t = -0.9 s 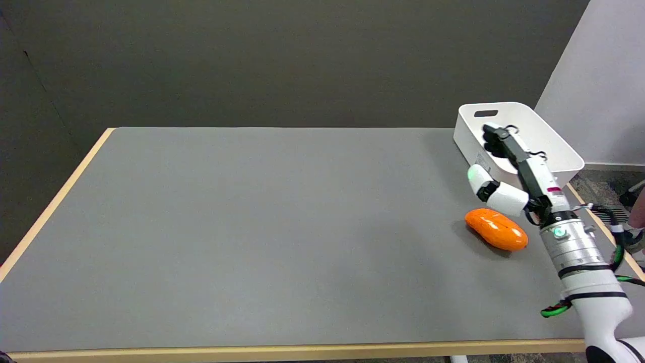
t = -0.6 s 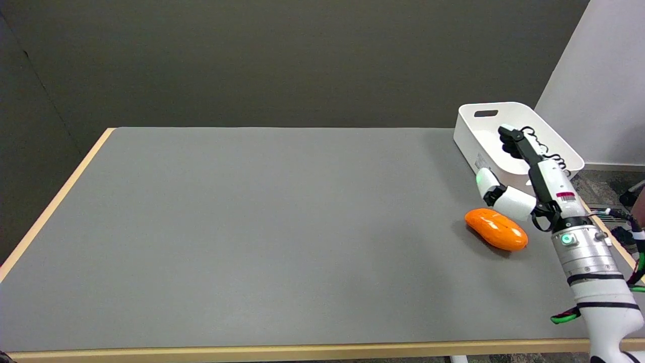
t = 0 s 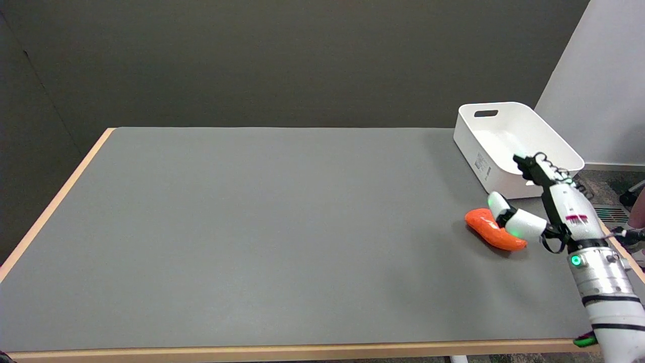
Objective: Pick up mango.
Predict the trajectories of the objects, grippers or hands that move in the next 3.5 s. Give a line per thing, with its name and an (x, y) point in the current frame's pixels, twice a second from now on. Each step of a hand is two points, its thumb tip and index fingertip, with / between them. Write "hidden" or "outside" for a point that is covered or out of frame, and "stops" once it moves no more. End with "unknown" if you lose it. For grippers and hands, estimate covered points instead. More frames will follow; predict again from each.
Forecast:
orange mango: (496, 229) (496, 229) (493, 229) (485, 233) (477, 237) (471, 237) (467, 234) (465, 230)
robot hand: (494, 196)/(516, 156) (495, 224)/(515, 188) (477, 232)/(491, 197) (473, 231)/(485, 198) (468, 230)/(480, 200) (462, 235)/(473, 204) (455, 244)/(465, 211) (449, 247)/(465, 210)

